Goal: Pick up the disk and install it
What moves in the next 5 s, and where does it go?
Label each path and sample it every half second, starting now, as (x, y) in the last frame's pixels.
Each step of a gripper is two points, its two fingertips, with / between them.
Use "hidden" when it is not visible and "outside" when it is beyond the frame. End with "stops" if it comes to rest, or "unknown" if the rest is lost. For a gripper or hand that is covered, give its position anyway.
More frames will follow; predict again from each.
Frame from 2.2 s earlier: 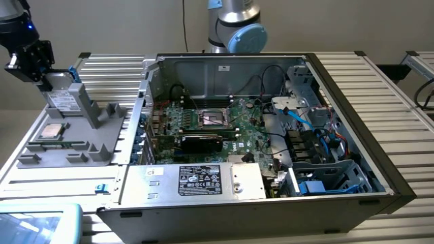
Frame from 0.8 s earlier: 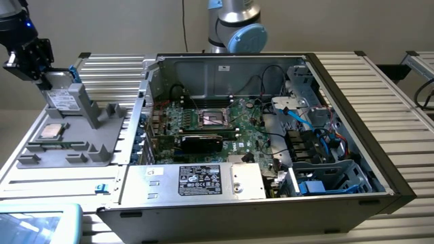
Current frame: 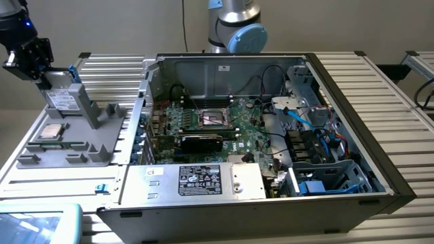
hard disk in blue caddy: (64, 92) (64, 92) (64, 92) (64, 92) (64, 92) (63, 90) (62, 88) (60, 86) (57, 81) (53, 74) (49, 66)
gripper: (54, 85)/(48, 91) (54, 85)/(48, 91) (54, 85)/(48, 91) (53, 85)/(48, 91) (53, 85)/(48, 91) (52, 84)/(47, 90) (51, 82)/(46, 88) (49, 79)/(44, 85) (46, 74)/(41, 81) (41, 67)/(36, 73) (37, 59)/(31, 65)

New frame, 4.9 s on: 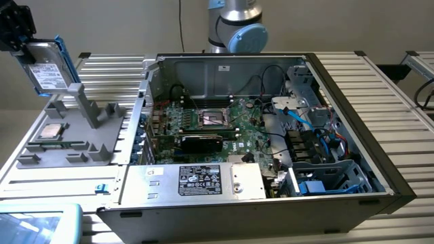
hard disk in blue caddy: (50, 67) (47, 60) (45, 54) (46, 48) (48, 43) (52, 39) (58, 34) (63, 29) (70, 23) (78, 20) (85, 18)
gripper: (37, 60)/(32, 67) (34, 53)/(27, 59) (32, 46)/(25, 52) (33, 41)/(26, 47) (36, 37)/(30, 42) (40, 32)/(34, 38) (45, 28)/(39, 33) (51, 22)/(45, 28) (57, 16)/(52, 21) (66, 11)/(61, 16) (76, 7)/(71, 12)

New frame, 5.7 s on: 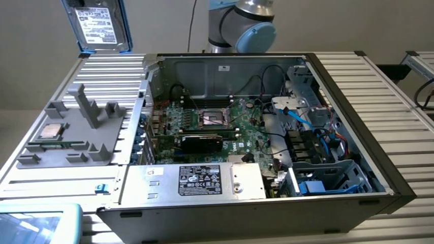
hard disk in blue caddy: (96, 14) (99, 15) (103, 15) (108, 16) (114, 17) (121, 19) (128, 20) (137, 22) (148, 23) (160, 25) (170, 27)
gripper: (83, 4)/(78, 9) (84, 4)/(79, 9) (87, 4)/(82, 10) (91, 5)/(87, 10) (97, 5)/(92, 11) (103, 5)/(98, 11) (109, 5)/(105, 12) (117, 6)/(113, 13) (129, 7)/(125, 13) (142, 7)/(139, 14) (152, 9)/(150, 16)

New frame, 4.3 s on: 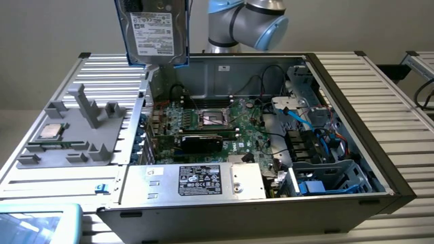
hard disk in blue caddy: (155, 24) (166, 26) (177, 29) (190, 30) (204, 30) (219, 30) (231, 30) (244, 31) (258, 32) (270, 34) (283, 36)
gripper: (136, 7)/(133, 13) (148, 8)/(146, 15) (158, 10)/(156, 17) (170, 11)/(169, 19) (185, 11)/(185, 18) (200, 9)/(200, 17) (212, 8)/(213, 16) (223, 8)/(225, 16) (238, 9)/(242, 17) (252, 10)/(256, 19) (265, 13)/(270, 21)

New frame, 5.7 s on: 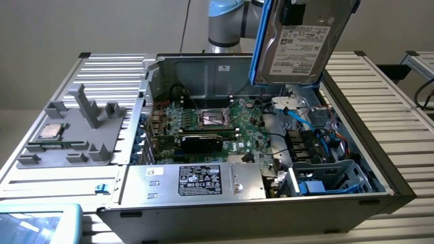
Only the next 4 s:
hard disk in blue caddy: (300, 39) (311, 41) (320, 44) (330, 47) (339, 51) (349, 54) (360, 58) (371, 61) (379, 63)
gripper: (282, 15)/(289, 24) (291, 16)/(299, 25) (300, 18)/(309, 28) (309, 21)/(318, 31) (319, 24)/(329, 34) (329, 27)/(340, 38) (342, 30)/(354, 42) (352, 33)/(365, 45) (361, 35)/(375, 47)

